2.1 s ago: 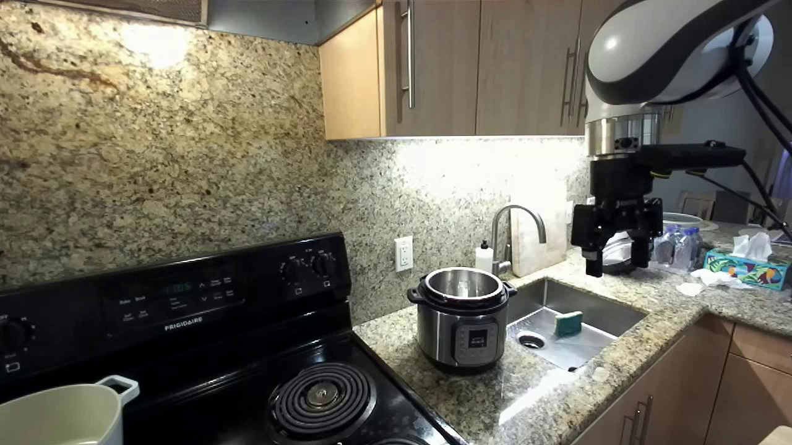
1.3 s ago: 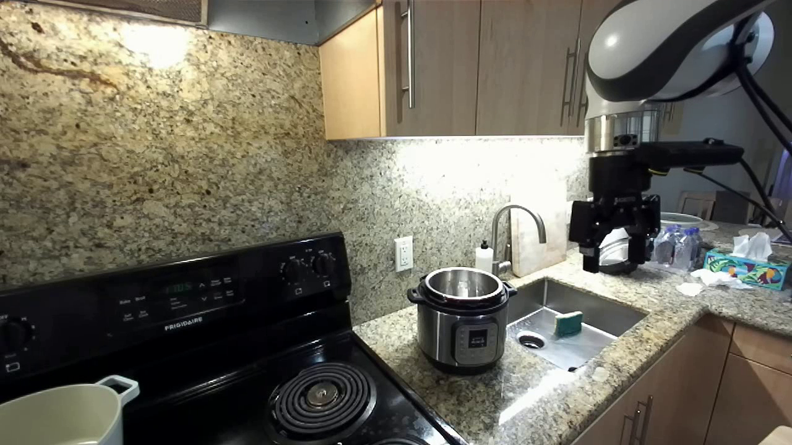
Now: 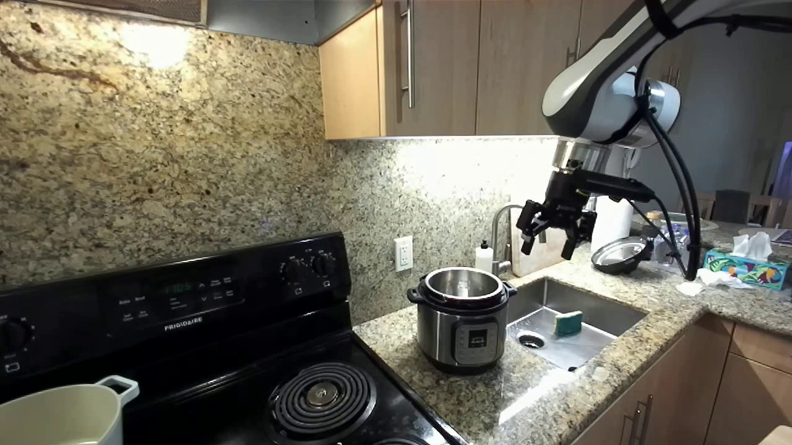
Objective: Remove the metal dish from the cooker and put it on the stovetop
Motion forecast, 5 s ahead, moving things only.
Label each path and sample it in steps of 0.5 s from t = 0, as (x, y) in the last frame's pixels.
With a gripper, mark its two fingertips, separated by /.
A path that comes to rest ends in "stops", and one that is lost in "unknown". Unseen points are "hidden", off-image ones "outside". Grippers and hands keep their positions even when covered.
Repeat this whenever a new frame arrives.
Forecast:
gripper: (565, 259)/(527, 255) (549, 269)/(514, 262) (534, 288)/(507, 274) (527, 293)/(502, 276) (518, 284)/(494, 267) (517, 284)/(493, 268) (512, 289)/(488, 274) (506, 287)/(483, 273) (500, 286)/(478, 272) stops

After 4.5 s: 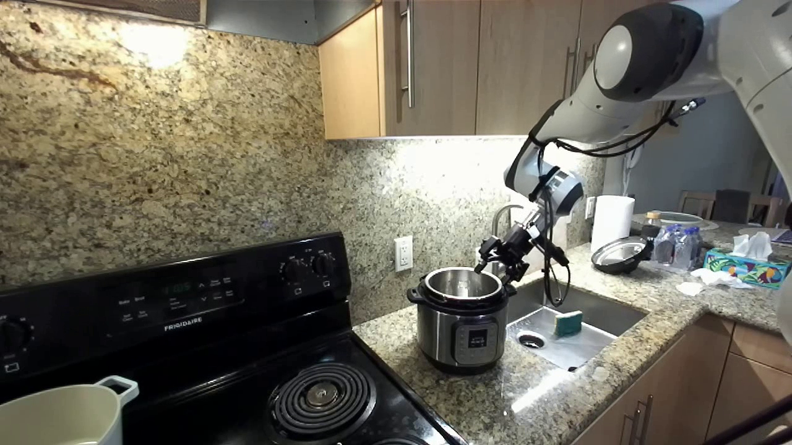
gripper: (498, 289)/(477, 274) (498, 286)/(478, 271) (493, 282)/(475, 268) (497, 284)/(484, 271) (496, 291)/(492, 285) (490, 290)/(487, 287) (488, 290)/(486, 286) (487, 291)/(484, 287) (489, 287)/(486, 283) (500, 272)/(499, 270) (482, 269)/(475, 258)

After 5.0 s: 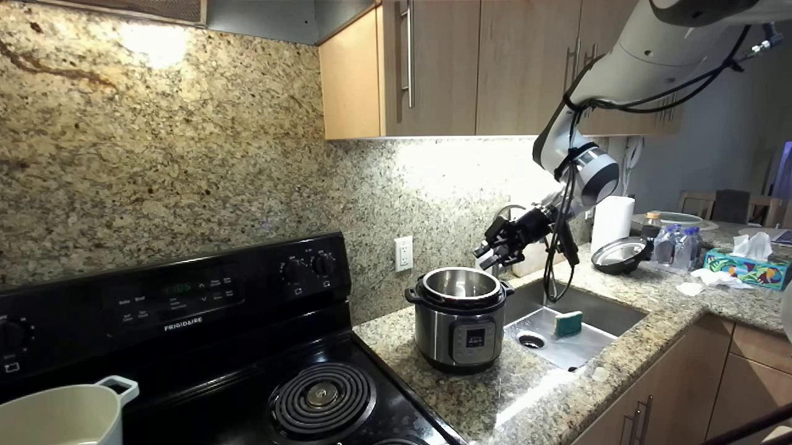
gripper: (482, 269)/(475, 258) (496, 285)/(478, 262) (504, 283)/(480, 262) (495, 284)/(470, 263) (492, 289)/(467, 267) (495, 285)/(471, 262) (497, 284)/(473, 261) (515, 288)/(491, 264) (508, 286)/(484, 263) (498, 288)/(474, 264) (494, 290)/(471, 266)

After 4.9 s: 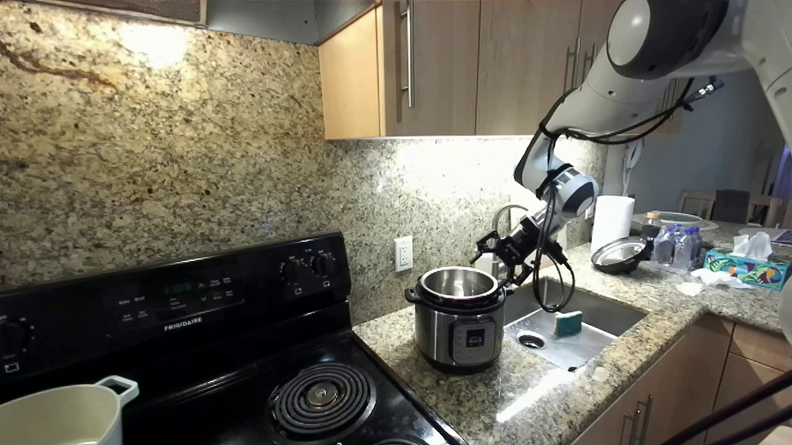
stainless steel inner pot: (459, 304) (459, 304) (457, 303) (457, 299) (457, 294) (457, 283) (457, 271) (454, 265) (447, 260) (442, 258) (452, 283)
gripper: (495, 290)/(472, 266) (493, 295)/(470, 277) (485, 304)/(474, 296) (482, 296)/(482, 295) (482, 286)/(481, 285) (479, 272)/(477, 271) (471, 258)/(471, 258) (475, 254)/(475, 253) (473, 246)/(473, 245) (476, 245)/(477, 244) (476, 254)/(477, 253)

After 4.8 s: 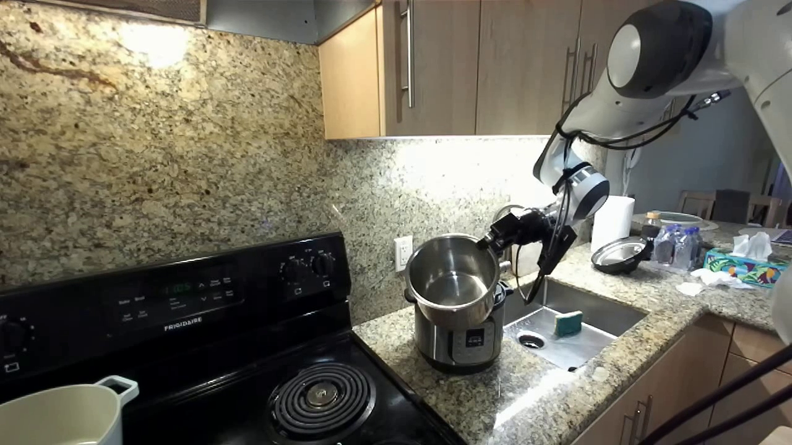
stainless steel inner pot: (453, 282) (452, 285) (455, 289) (458, 294) (462, 298) (464, 299) (465, 304) (466, 310) (466, 316) (455, 328) (442, 342)
gripper: (476, 250)/(477, 249) (475, 255)/(476, 254) (476, 254)/(476, 253) (481, 260)/(481, 259) (486, 264)/(487, 263) (488, 264)/(489, 263) (488, 266)/(489, 265) (517, 278)/(518, 276) (500, 273)/(501, 270) (476, 289)/(476, 286) (475, 298)/(476, 295)

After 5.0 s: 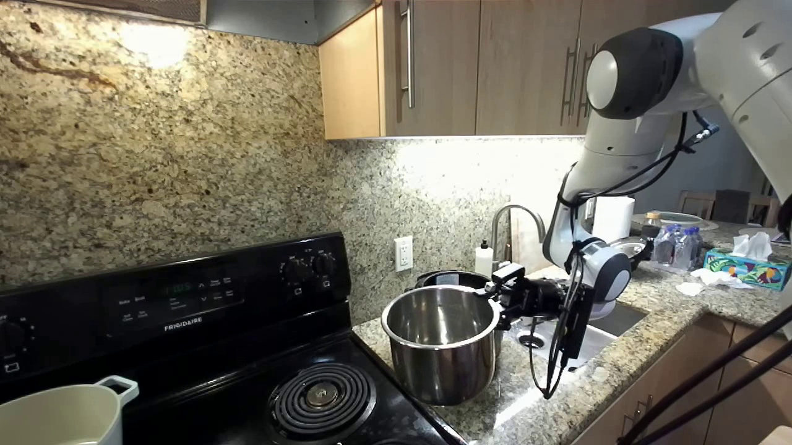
stainless steel inner pot: (442, 342) (432, 345) (422, 349) (413, 356) (407, 380) (403, 400) (401, 411) (401, 421) (407, 426) stops
gripper: (475, 298)/(476, 295) (458, 303)/(459, 301) (449, 302)/(450, 301) (450, 309)/(450, 307) (446, 332)/(446, 330) (437, 352)/(437, 349) (437, 367)/(437, 365) (436, 369)/(436, 367) (443, 375)/(443, 373) (446, 381)/(446, 378) (441, 383)/(442, 381)

